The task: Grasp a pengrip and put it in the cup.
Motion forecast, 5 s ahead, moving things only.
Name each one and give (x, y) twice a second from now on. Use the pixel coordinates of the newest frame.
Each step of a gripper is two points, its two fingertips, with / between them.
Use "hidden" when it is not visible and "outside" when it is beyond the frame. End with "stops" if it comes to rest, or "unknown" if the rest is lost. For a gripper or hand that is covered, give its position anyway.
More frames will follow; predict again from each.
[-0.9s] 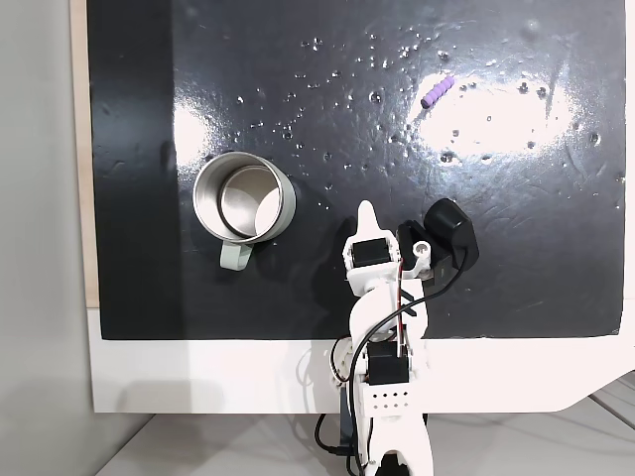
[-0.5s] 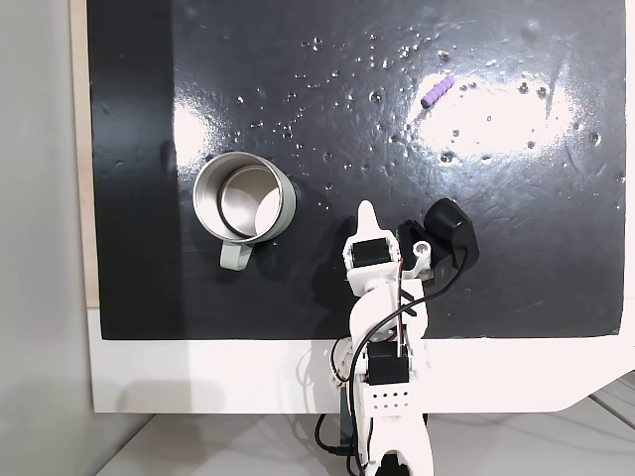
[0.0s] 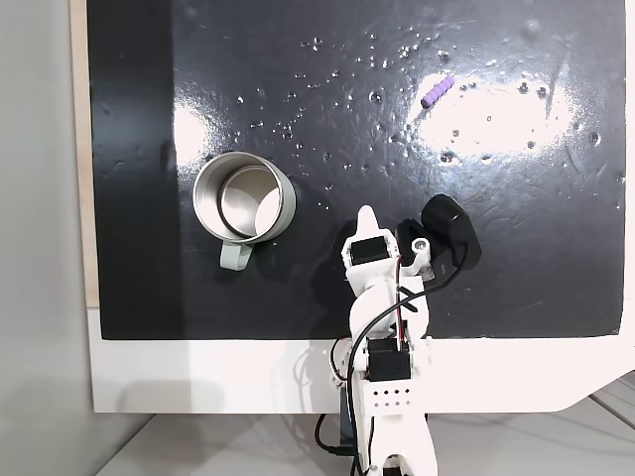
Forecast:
gripper: (375, 207)/(375, 207) (382, 192)/(382, 192) (386, 172)/(386, 172) (389, 151)/(389, 151) (405, 121)/(405, 121) (425, 114)/(416, 96) (449, 103)/(439, 82) (451, 98)/(441, 77) (446, 102)/(443, 96) (440, 113)/(439, 112) (401, 118)/(400, 116)

